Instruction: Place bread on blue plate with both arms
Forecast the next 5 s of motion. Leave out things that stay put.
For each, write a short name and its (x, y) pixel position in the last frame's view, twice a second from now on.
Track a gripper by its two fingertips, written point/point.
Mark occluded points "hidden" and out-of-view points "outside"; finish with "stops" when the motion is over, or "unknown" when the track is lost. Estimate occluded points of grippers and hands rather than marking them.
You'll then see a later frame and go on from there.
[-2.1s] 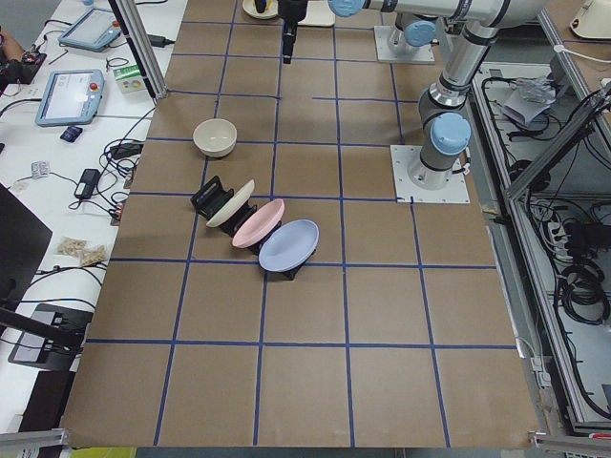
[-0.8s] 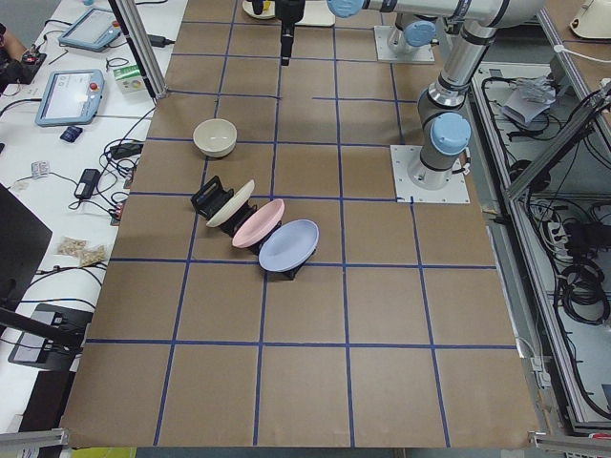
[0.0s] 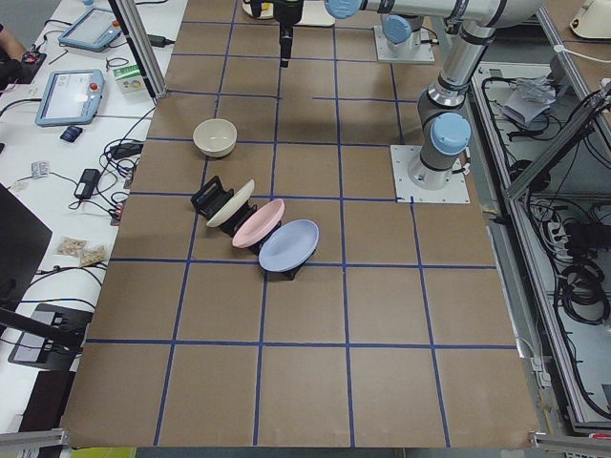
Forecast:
robot's left gripper: (284, 68)/(284, 48) (284, 67)/(284, 48) (284, 67)/(284, 48) (284, 67)/(284, 48) (284, 67)/(285, 48) (284, 74)/(285, 54) (292, 121)/(298, 98) (303, 181)/(321, 158) (290, 221)/(321, 213) (287, 241)/(318, 243) (290, 248)/(318, 252)

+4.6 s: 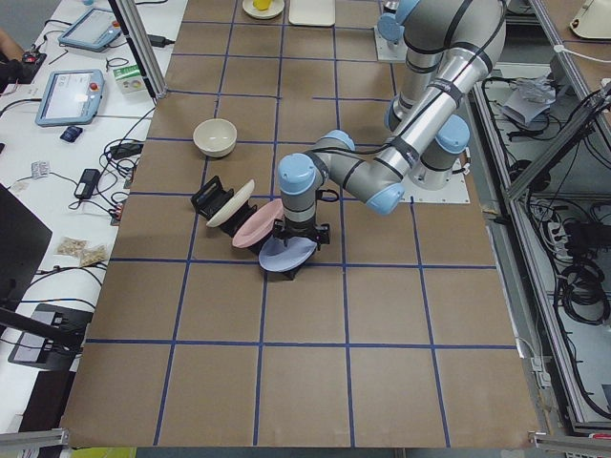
blue plate: (288, 245) (287, 246) (286, 246) (286, 246) (288, 247) (289, 247) (301, 223) (296, 188) (275, 145) (255, 102) (261, 98)
robot's left gripper: (289, 244)/(318, 247) (290, 248)/(318, 252) (300, 251)/(309, 252) (304, 252)/(306, 252) (309, 252)/(309, 252) (311, 247)/(311, 247) (324, 233)/(324, 233) (327, 186)/(327, 186) (299, 136)/(299, 136) (277, 106)/(277, 106) (281, 93)/(281, 93)
robot's right gripper: outside outside (296, 6)/(296, 5) (298, 10)/(298, 9) (298, 10)/(298, 9) (297, 12)/(298, 11) (297, 13)/(298, 12) (298, 13)/(298, 12) (297, 13)/(298, 12) (299, 18)/(300, 17) (301, 25)/(302, 24)

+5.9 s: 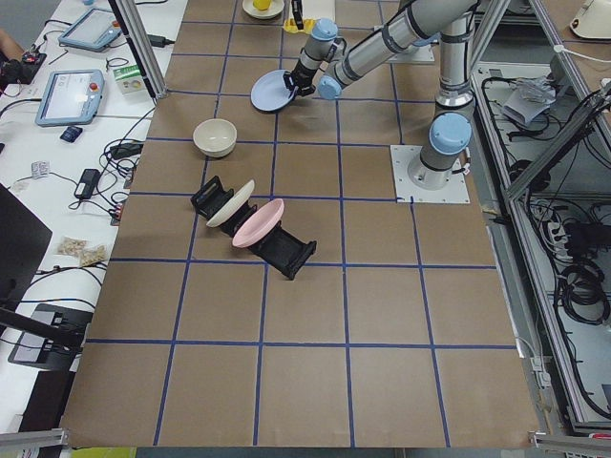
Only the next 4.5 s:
yellow ridged bread: (301, 26) (292, 40) (283, 55) (279, 73) (279, 88) stops
robot's left gripper: (291, 99)/(292, 99) (273, 84)/(290, 90) (259, 60)/(284, 62) (259, 57)/(279, 50) (275, 62)/(282, 46) (287, 65)/(287, 46) stops
robot's right gripper: (302, 33)/(302, 31) (292, 41)/(292, 40) (283, 59)/(284, 57) (275, 80)/(276, 79) (277, 93)/(277, 91) (279, 98)/(280, 90) (272, 88)/(275, 75) (267, 40)/(271, 28) outside outside

